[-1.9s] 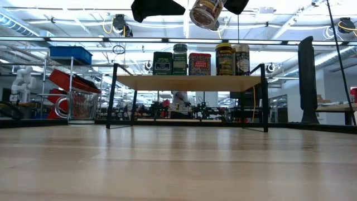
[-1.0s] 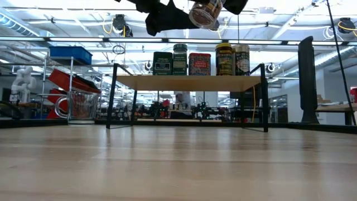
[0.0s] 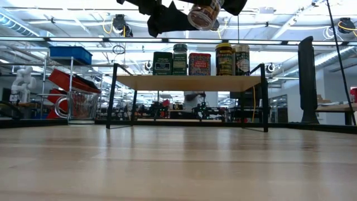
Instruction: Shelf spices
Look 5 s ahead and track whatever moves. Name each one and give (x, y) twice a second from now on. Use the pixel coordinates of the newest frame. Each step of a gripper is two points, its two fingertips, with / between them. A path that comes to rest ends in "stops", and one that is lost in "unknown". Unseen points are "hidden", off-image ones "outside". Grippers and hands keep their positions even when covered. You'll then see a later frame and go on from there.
robot's left gripper: (201, 27)/(210, 4) (212, 30)/(221, 8) (212, 28)/(221, 5) (213, 25)/(220, 6) (213, 24)/(220, 4) (213, 24)/(219, 4) (213, 22)/(218, 6) outside outside outside outside
robot's right gripper: outside/(202, 9) outside/(201, 7) outside/(203, 8) outside/(204, 10) outside/(204, 10) outside/(204, 10) outside/(204, 10) outside outside outside outside

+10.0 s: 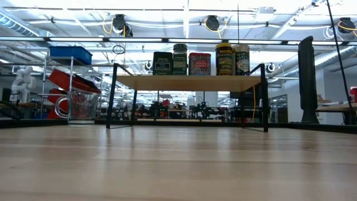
small glass spice jar: hidden hidden hidden hidden (141, 55) (143, 64) (144, 68) stops
robot's left gripper: outside outside (147, 4)/outside (142, 40)/(144, 35) (142, 59)/(144, 54) (145, 68)/(147, 65) (146, 74)/(148, 71) (144, 74)/(148, 69) (140, 51)/(143, 44) (132, 19)/(129, 7) (125, 3)/outside

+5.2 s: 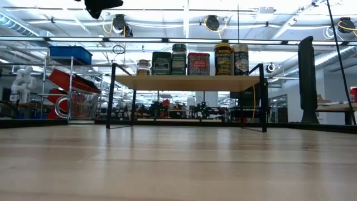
robot's left gripper: (124, 4)/outside outside (86, 10)/(85, 9) (78, 16)/(78, 16) (83, 37)/(83, 37) (82, 53)/(81, 52) (83, 56)/(83, 56) (85, 58)/(84, 57) (85, 58)/(84, 57) (86, 53)/(85, 52) (89, 48)/(88, 48)
robot's right gripper: outside outside (261, 12)/(261, 12) (281, 16)/(281, 16) (286, 39)/(286, 39) (283, 53)/(283, 53) (284, 63)/(284, 63) (285, 60)/(285, 60) (278, 66)/(278, 66) (283, 58)/(283, 58) (285, 56)/(285, 56)

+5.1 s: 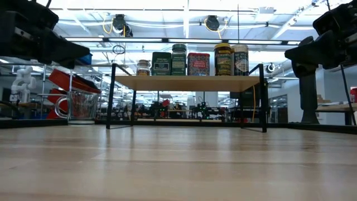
robot's right gripper: (285, 56)/(285, 56) (285, 56)/(285, 56) (285, 56)/(285, 56) (285, 46)/(285, 46) stops

